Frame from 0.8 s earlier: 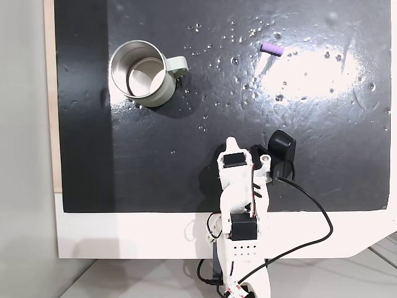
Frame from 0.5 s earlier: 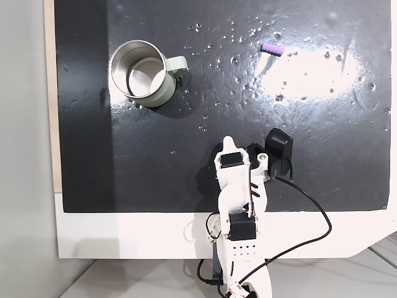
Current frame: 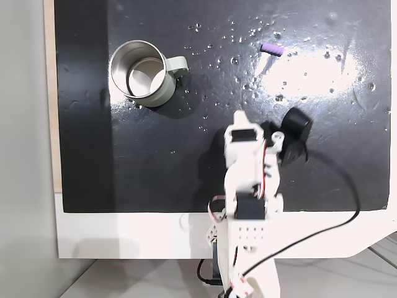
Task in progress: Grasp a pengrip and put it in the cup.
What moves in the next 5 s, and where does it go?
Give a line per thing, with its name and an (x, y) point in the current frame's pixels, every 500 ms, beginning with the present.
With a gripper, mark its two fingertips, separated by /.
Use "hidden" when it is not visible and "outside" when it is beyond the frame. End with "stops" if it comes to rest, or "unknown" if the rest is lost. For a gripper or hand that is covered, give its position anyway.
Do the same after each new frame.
purple pengrip: (272, 49) (272, 49) hidden hidden hidden (272, 49) (272, 49) (273, 49) (255, 40) hidden hidden
gripper: (241, 111)/(241, 111) (239, 83)/(239, 83) (236, 61)/(236, 61) (246, 59)/(246, 59) (261, 52)/(270, 36) (278, 56)/(288, 38) (277, 53)/(287, 34) (277, 50)/(283, 34) (274, 51)/(275, 50) (201, 26)/(201, 25) (141, 55)/(140, 54)

